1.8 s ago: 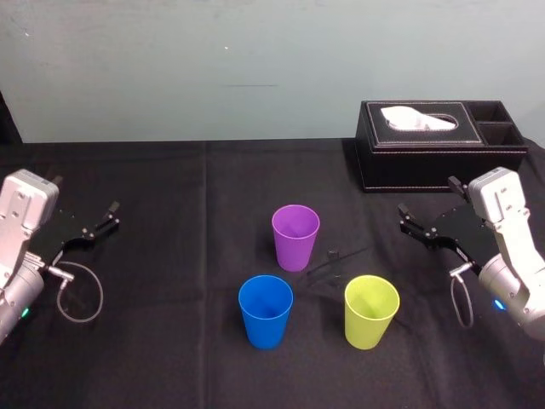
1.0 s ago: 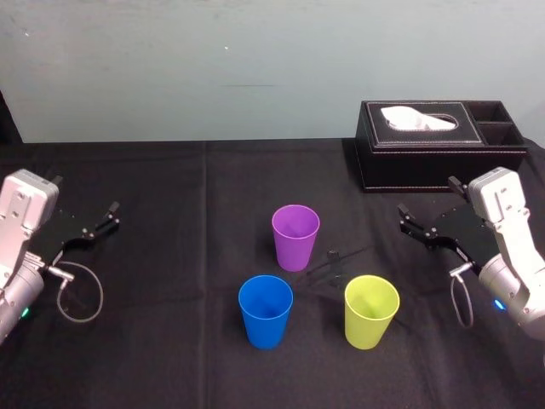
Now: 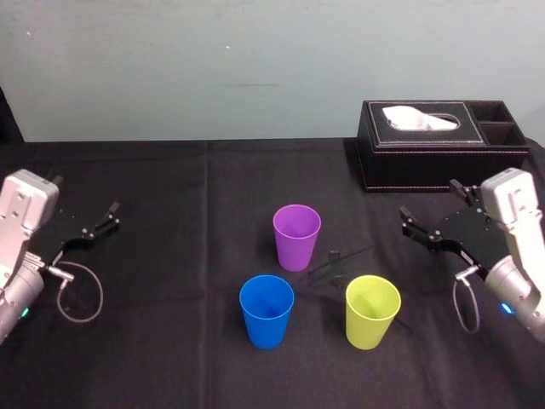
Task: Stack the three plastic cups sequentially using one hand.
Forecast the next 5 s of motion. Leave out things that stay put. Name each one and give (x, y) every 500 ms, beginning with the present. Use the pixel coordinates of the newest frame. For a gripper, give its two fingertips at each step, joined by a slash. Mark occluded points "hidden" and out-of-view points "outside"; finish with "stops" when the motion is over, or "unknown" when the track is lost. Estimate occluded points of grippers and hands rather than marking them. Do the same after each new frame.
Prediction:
robot's right gripper: (401, 206)/(448, 182) (413, 220)/(456, 190) (420, 252)/(455, 213) (417, 299)/(444, 253) (398, 334)/(421, 285) (387, 346)/(408, 298) (375, 342)/(397, 296) (362, 332)/(384, 288) (348, 322)/(370, 280) (351, 317)/(368, 284) (352, 316)/(368, 285)

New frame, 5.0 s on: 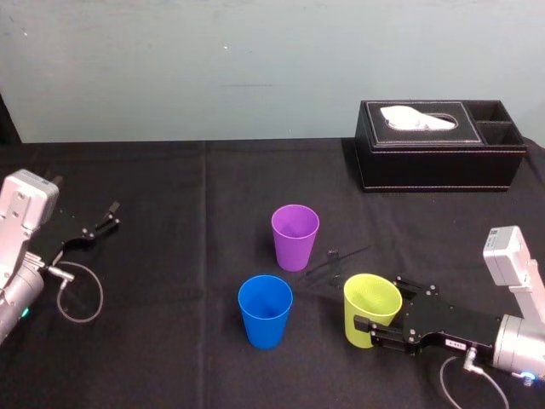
lime green plastic cup: (370, 309) (371, 310) (381, 298) (380, 263) (366, 233) (336, 214) (320, 205) (314, 198) (310, 196) (306, 198) (302, 200)
robot's right gripper: (352, 316)/(368, 285) (353, 317)/(369, 286) (363, 305)/(379, 270) (372, 267)/(387, 230) (344, 237)/(359, 204) (313, 217)/(329, 187) (298, 208)/(315, 179) (294, 201)/(312, 173) (293, 199)/(310, 172) (287, 201)/(305, 174) (284, 203)/(301, 176)

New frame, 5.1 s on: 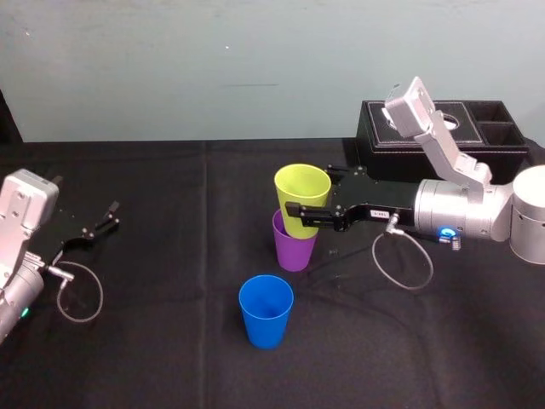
lime green plastic cup: (301, 200) (299, 200) (298, 199) (297, 197) (296, 196) (296, 218) (295, 232) stops
robot's right gripper: (284, 204)/(301, 177) (281, 203)/(299, 177) (281, 200)/(298, 174) (278, 198)/(296, 172) (278, 199)/(296, 173) (276, 204)/(300, 169) (276, 205)/(300, 170) (293, 225)/(316, 184) (319, 274)/(338, 228) (319, 322)/(334, 272) (302, 343)/(316, 292)

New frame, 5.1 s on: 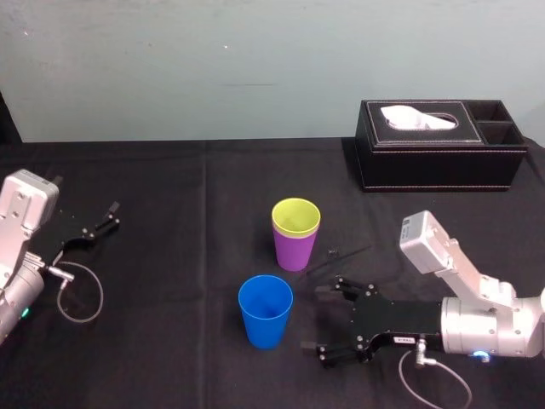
blue plastic cup: (266, 311) (266, 311) (266, 311) (266, 311) (266, 311) (265, 310) (265, 309) (266, 308) (273, 293) (290, 255) (301, 216)
robot's right gripper: (297, 344)/(312, 293) (281, 346)/(294, 297) (266, 339)/(281, 290) (255, 329)/(270, 280) (246, 325)/(261, 277) (247, 322)/(260, 280) (248, 318)/(259, 283) (248, 318)/(259, 283) (256, 305)/(268, 269) (274, 264)/(288, 227) (282, 220)/(298, 186)

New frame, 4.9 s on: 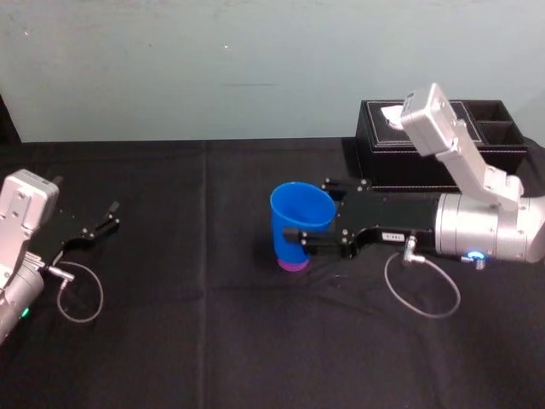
blue plastic cup: (300, 222) (305, 193) (301, 186) (302, 186) (301, 188) (299, 192) (298, 194) (298, 196) (297, 214) (296, 227) (296, 227)
robot's right gripper: (280, 227)/(296, 192) (285, 198)/(302, 167) (281, 190)/(298, 161) (282, 190)/(300, 162) (281, 192)/(299, 164) (280, 195)/(297, 168) (279, 198)/(296, 171) (279, 201)/(296, 174) (277, 204)/(299, 170) (276, 206)/(300, 169) (285, 205)/(310, 168)

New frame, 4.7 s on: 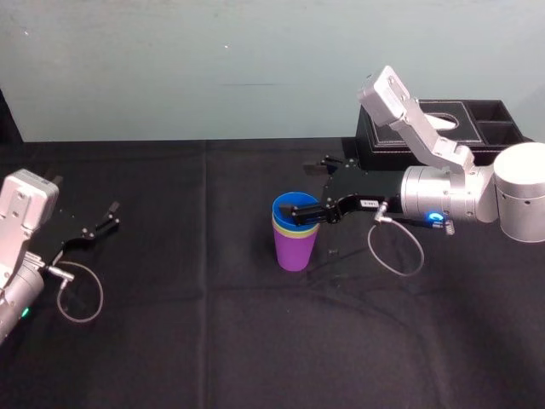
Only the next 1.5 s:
robot's right gripper: (276, 206)/(300, 169) (300, 203)/(327, 167) (346, 212)/(376, 181) (362, 225)/(392, 197)

